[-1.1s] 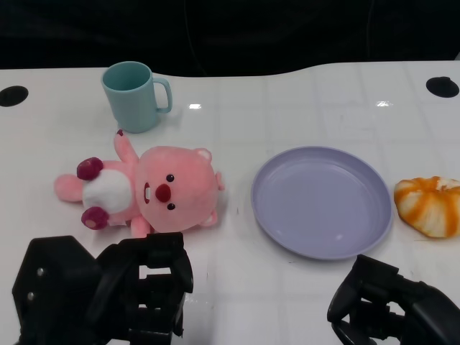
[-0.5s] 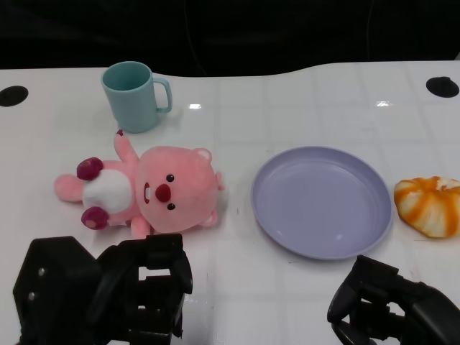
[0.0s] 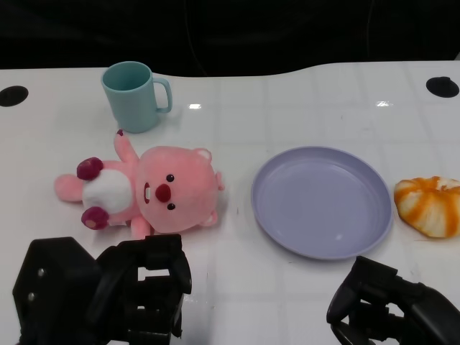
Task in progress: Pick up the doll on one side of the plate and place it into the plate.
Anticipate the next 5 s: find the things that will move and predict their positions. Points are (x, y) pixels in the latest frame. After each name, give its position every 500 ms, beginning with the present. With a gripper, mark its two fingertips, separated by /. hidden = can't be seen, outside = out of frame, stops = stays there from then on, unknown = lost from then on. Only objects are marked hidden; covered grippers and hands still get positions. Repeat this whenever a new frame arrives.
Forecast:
pink plush doll: (147, 189) (147, 189) (147, 189) (147, 189) (147, 189) (147, 189) (147, 187) (144, 183) (144, 183) (147, 190) (159, 184)
left gripper: (178, 336)/(188, 293) (180, 320)/(193, 276) (185, 259)/(197, 219) (163, 228)/(166, 155) (126, 211)/(144, 124) (116, 219)/(137, 138) (115, 221)/(133, 148) (116, 214)/(130, 155) (118, 212)/(129, 162) (121, 217)/(133, 166) (131, 208)/(144, 155)
right gripper: (333, 326)/(330, 321) (331, 328)/(328, 322) (325, 327)/(322, 322) (325, 325)/(322, 320) (325, 325)/(322, 320) (325, 328)/(323, 323) (326, 331)/(323, 326) (326, 333)/(323, 328) stops

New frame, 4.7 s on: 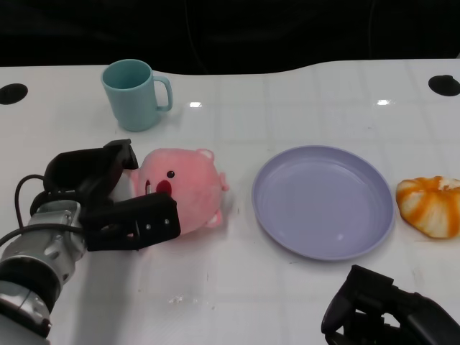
pink plush doll: (149, 194) (165, 178) (234, 161) (289, 155) (315, 168) (318, 186) (315, 193) stops
left gripper: (122, 219)/(135, 167) (137, 201)/(149, 146) (203, 185)/(217, 127) (256, 179)/(272, 121) (281, 191)/(296, 134) (284, 194)/(306, 131) (276, 181)/(310, 107) (270, 186)/(295, 105) (251, 207)/(271, 147) (225, 231)/(245, 208) (198, 255)/(219, 268)
right gripper: (327, 336)/(324, 331) (326, 336)/(323, 331) (321, 338)/(318, 333) (316, 341)/(313, 335) (312, 342)/(308, 337) (312, 342)/(308, 337) (317, 341)/(313, 335) (321, 339)/(318, 333) (322, 337)/(319, 332) (322, 335)/(318, 330) (321, 334)/(318, 328)

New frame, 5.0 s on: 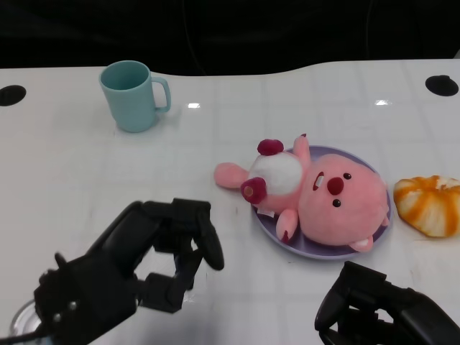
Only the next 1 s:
left gripper: (198, 255)/(219, 268) (194, 290)/(208, 277) (191, 324)/(196, 285)
right gripper: (321, 334)/(318, 328) (327, 332)/(323, 327) (332, 331)/(329, 325)

